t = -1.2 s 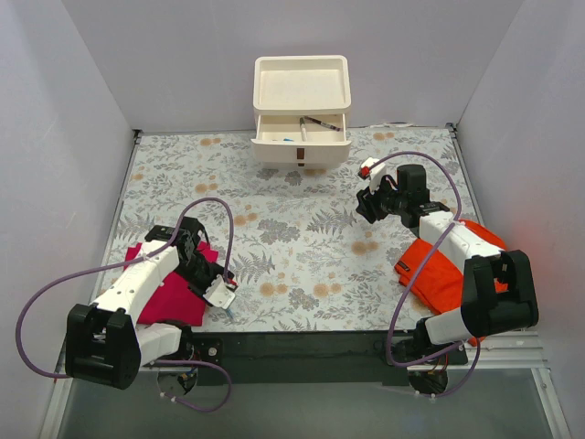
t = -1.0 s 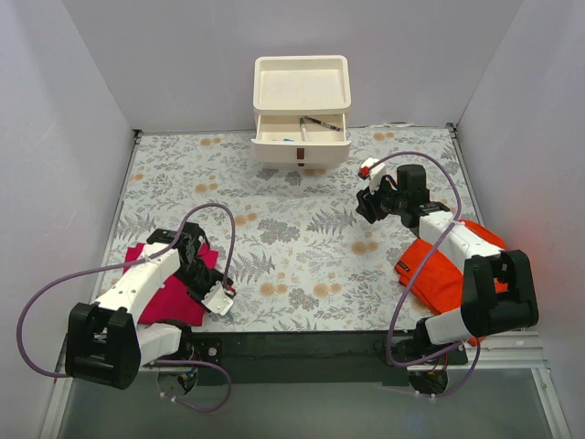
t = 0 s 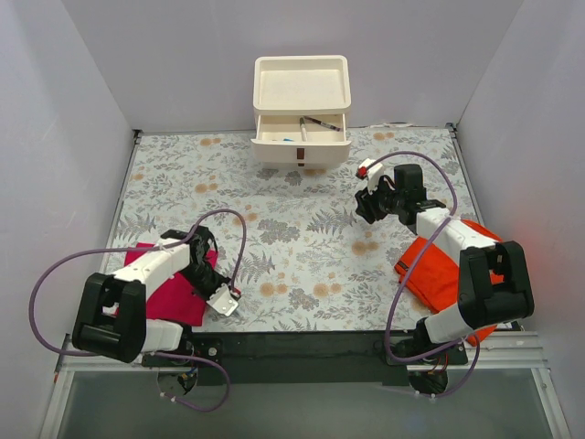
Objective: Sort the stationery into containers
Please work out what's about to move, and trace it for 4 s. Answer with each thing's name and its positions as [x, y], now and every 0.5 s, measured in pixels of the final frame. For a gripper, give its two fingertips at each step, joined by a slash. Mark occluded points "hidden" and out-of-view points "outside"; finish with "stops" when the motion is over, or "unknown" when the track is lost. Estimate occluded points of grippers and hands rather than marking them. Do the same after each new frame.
blue pen: hidden hidden [290, 130] [315, 123] [316, 122] [316, 122] hidden hidden hidden
cream drawer with brown handle: [301, 138] [301, 138] [301, 138] [301, 138] [301, 138] [301, 136] [302, 121] [302, 112] [302, 112]
robot's left gripper: [225, 300]/[223, 303] [246, 207]/[244, 211] [283, 129]/[283, 133] [300, 108]/[302, 127] [211, 95]/[240, 108] [198, 164]/[225, 163] [202, 176]/[229, 174] [202, 176]/[229, 174] [207, 173]/[233, 172]
robot's right gripper: [356, 211]/[366, 200] [360, 212]/[369, 201] [361, 212]/[370, 201] [359, 209]/[367, 200] [327, 176]/[327, 176] [316, 151]/[316, 151] [307, 129]/[307, 129] [307, 125]/[308, 123] [368, 174]/[394, 168]

